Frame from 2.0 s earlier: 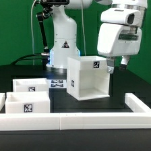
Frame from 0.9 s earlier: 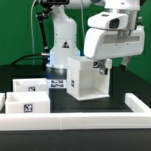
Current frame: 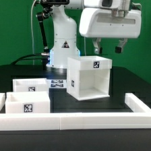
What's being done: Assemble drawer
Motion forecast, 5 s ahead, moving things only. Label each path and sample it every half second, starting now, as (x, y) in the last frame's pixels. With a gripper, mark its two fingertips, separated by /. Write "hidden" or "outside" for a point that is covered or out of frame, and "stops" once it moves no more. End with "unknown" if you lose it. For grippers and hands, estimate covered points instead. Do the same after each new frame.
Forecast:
white drawer housing: (89, 77) (89, 77) (89, 77) (89, 77) (89, 77) (89, 78) (88, 78) (89, 82) (89, 86) (93, 90) (97, 92)
gripper: (100, 53)/(117, 52) (99, 51)/(116, 51) (96, 56)/(112, 56) (96, 63)/(111, 62) (98, 63)/(108, 62) (103, 62)/(103, 62) (102, 63)/(103, 62) (104, 65)/(105, 65) (106, 69)/(107, 69) (114, 73)/(115, 73) (115, 73)/(117, 73)

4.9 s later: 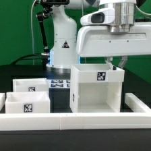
white drawer housing: (97, 92) (96, 91) (96, 89) (97, 87) (100, 88) (106, 89) (113, 91) (117, 93) (119, 94) stops
gripper: (115, 73)/(117, 73) (116, 73)/(118, 73) (115, 73)/(116, 73) (117, 73)/(118, 73) (115, 74)/(117, 74) (118, 75)/(119, 75) (120, 77)/(121, 77) (124, 80)/(124, 81) (125, 81)/(126, 82) (120, 72)/(135, 74) (114, 61)/(134, 60)

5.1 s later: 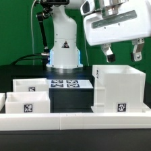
gripper: (113, 61)/(134, 60) (102, 65)/(129, 62) (91, 64)/(118, 59) (58, 64)/(84, 60) (48, 68)/(73, 64) (34, 81)/(58, 77) (32, 95)/(57, 92) (31, 100)/(55, 97) (34, 107)/(58, 104) (39, 107)/(54, 105) (46, 106)/(47, 106)

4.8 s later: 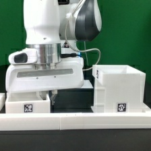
white drawer with knob: (28, 105) (32, 101) (35, 98) (38, 98) (47, 98) (56, 99) (65, 100) (70, 101) (71, 103) (71, 103) (74, 104)
gripper: (44, 106)/(48, 106) (46, 106)/(47, 106) (49, 97)/(50, 97) (48, 97)/(49, 96) (53, 97)/(54, 97) (54, 97)/(54, 96) (62, 98)/(62, 97) (64, 100)/(64, 99) (59, 100)/(59, 100) (63, 102)/(63, 102) (64, 104)/(64, 103)

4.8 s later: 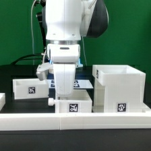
white drawer housing: (119, 94) (119, 94) (120, 94) (121, 94) (121, 94) (121, 94) (121, 94) (122, 94) stops
white drawer with knob: (73, 104) (76, 104) (80, 105) (82, 106) (82, 106) (85, 106) (87, 106) (88, 106) (88, 107) (90, 107) (92, 107)
gripper: (62, 102)/(62, 102) (69, 106)/(68, 105) (69, 106)/(69, 106) (71, 104)/(71, 104) (71, 104)/(71, 104) (71, 105)/(71, 105) (74, 105)/(74, 105) (76, 105)/(76, 105) (76, 105)/(76, 105) (76, 105)/(76, 104) (79, 105)/(79, 104)

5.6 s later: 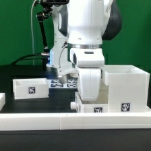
white drawer with knob: (95, 107) (95, 107) (95, 107) (95, 107) (95, 107) (95, 107) (95, 107) (97, 107) (100, 107) (103, 107) (107, 107)
gripper: (83, 105)/(82, 105) (83, 107)/(81, 103) (87, 100)/(84, 92) (74, 87)/(72, 79) (67, 92)/(65, 85) (59, 107)/(56, 97) (65, 111)/(61, 102) (73, 111)/(68, 102) (80, 112)/(75, 103) (83, 112)/(78, 103) (89, 112)/(84, 103)

